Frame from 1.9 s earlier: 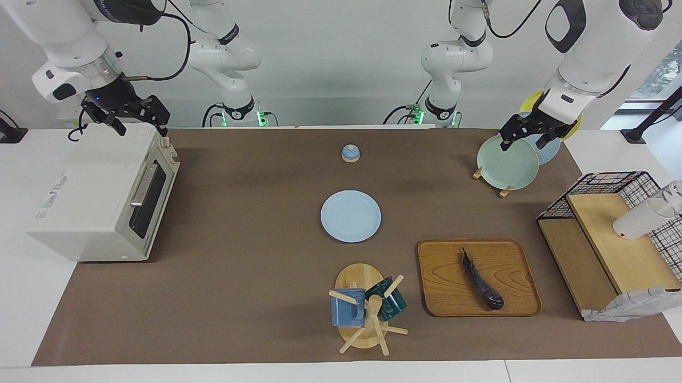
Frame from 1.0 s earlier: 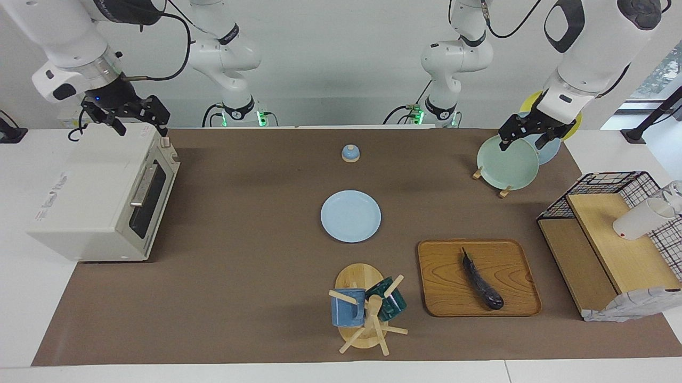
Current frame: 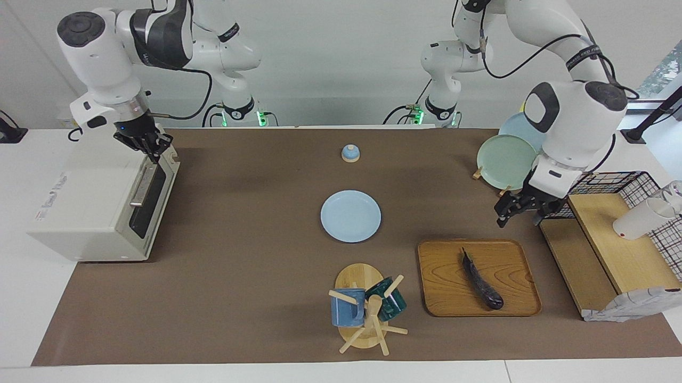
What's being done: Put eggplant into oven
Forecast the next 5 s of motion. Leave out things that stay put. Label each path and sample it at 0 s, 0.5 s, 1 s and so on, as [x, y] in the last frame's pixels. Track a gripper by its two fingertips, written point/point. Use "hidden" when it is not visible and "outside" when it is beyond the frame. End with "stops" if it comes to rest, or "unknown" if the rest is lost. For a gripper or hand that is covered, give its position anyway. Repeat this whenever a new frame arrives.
dark purple eggplant: [482, 283] [482, 283] [482, 283] [482, 283] [482, 283] [483, 283] [477, 264] [429, 225] [363, 207] [348, 211] [347, 216]
oven door with glass window: [150, 199] [150, 199] [151, 199] [154, 200] [165, 204] [177, 210] [184, 214] stops
robot's left gripper: [504, 225]/[536, 222] [463, 263]/[492, 259] [458, 270]/[485, 266] [463, 278]/[490, 272] [467, 280]/[494, 274] [475, 283]/[482, 281] [477, 266]/[485, 264] [410, 216]/[418, 215] [345, 201]/[353, 201] [341, 210]/[349, 209] [349, 212]/[372, 210]
robot's right gripper: [155, 160]/[155, 160] [151, 173]/[151, 173] [146, 180]/[146, 180] [152, 181]/[152, 181] [189, 193]/[189, 193] [209, 210]/[209, 210] [215, 219]/[216, 219] [233, 219]/[233, 219] [225, 219]/[240, 220] stops

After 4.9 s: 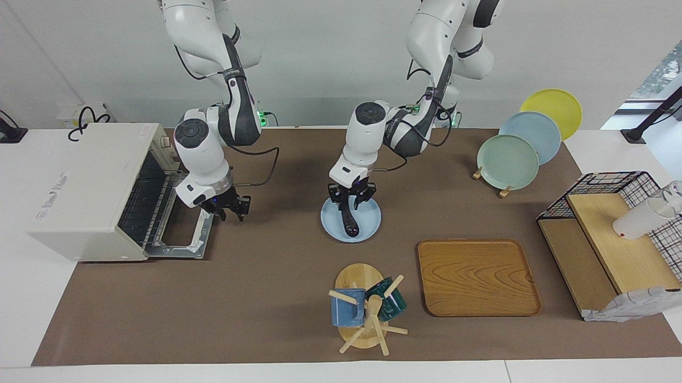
dark purple eggplant: [347, 216] [347, 216] [347, 216] [347, 216] [348, 218] [331, 215] [303, 208] [226, 198] [159, 195] [144, 200] [141, 204]
light blue plate: [351, 216] [351, 216] [351, 216] [351, 216] [351, 218] [334, 214] [307, 206] [231, 197] [166, 194] [153, 198] [152, 201]
robot's left gripper: [342, 212]/[361, 211] [423, 204]/[455, 201] [492, 184]/[526, 183] [496, 171]/[531, 170] [500, 157]/[536, 156] [498, 155]/[532, 154] [500, 155]/[535, 154] stops
robot's right gripper: [224, 219]/[241, 220] [273, 208]/[291, 207] [362, 206]/[383, 205] [372, 218]/[392, 218] [375, 219]/[380, 219] [367, 214]/[368, 214] [310, 205]/[310, 205] [237, 189]/[237, 189] [197, 189]/[197, 189] [174, 196]/[175, 196] [169, 196]/[187, 195]

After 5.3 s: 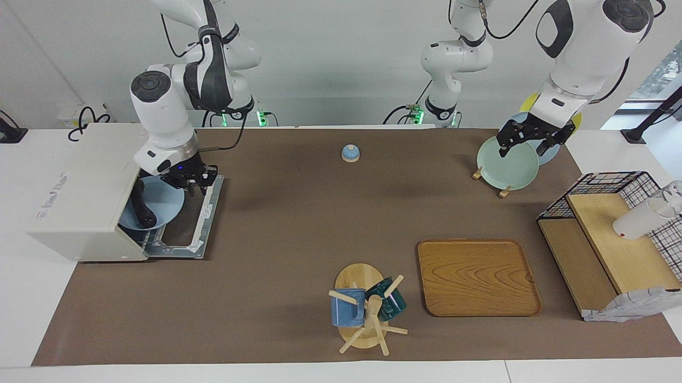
light blue plate: [151, 202] [151, 202] [151, 202] [149, 202] [136, 199] [126, 199] stops
oven door with glass window: [184, 215] [184, 215] [184, 215] [182, 214] [167, 205] [150, 199] stops
robot's right gripper: [192, 194]/[204, 193] [236, 211]/[236, 211] [220, 215]/[221, 215] [216, 215]/[216, 215] [184, 194]/[185, 194] [142, 178]/[142, 178] [129, 141]/[151, 140] [123, 140]/[163, 139] stops

